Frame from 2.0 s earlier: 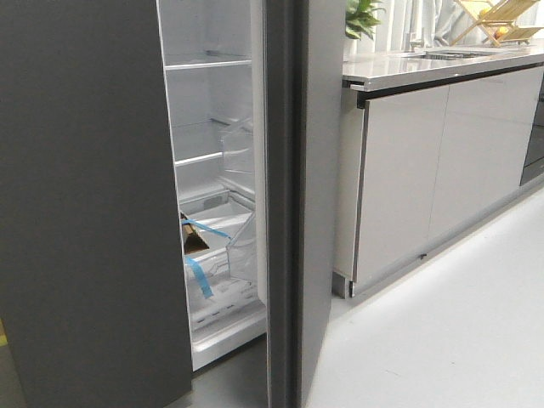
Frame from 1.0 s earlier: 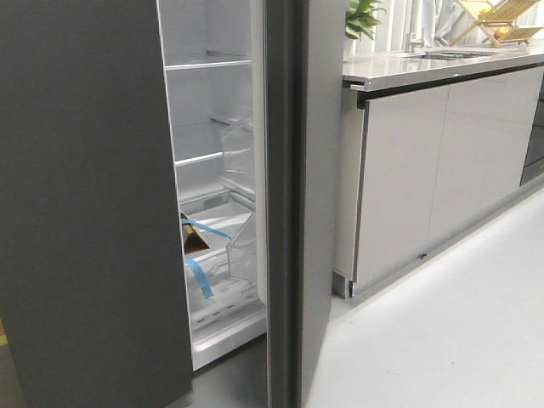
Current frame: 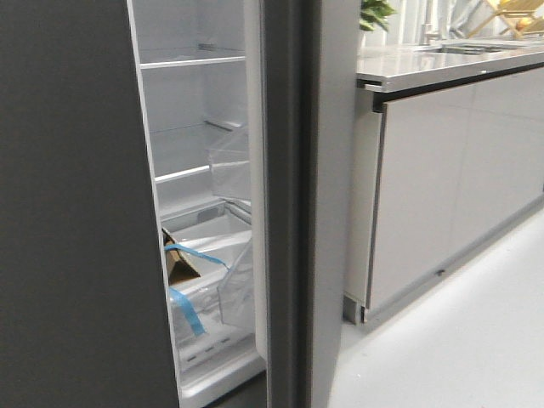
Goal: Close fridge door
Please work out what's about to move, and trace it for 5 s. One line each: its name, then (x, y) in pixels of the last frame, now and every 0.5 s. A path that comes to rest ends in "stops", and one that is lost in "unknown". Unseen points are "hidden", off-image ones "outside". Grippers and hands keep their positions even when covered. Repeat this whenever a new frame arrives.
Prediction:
dark grey fridge door: (301, 200) (313, 203) (318, 204) (320, 204) (326, 204) stops

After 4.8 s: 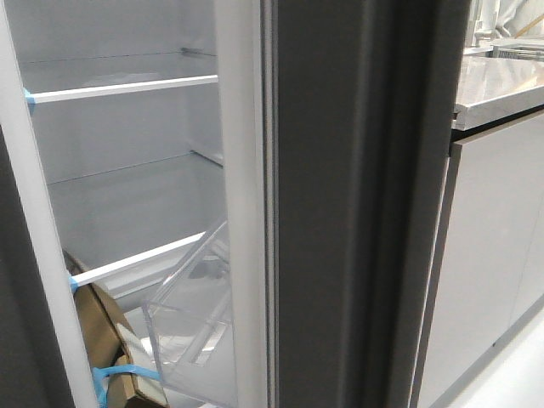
dark grey fridge door: (330, 204) (330, 204) (330, 204) (291, 203) (252, 203) (212, 202) (210, 202) stops

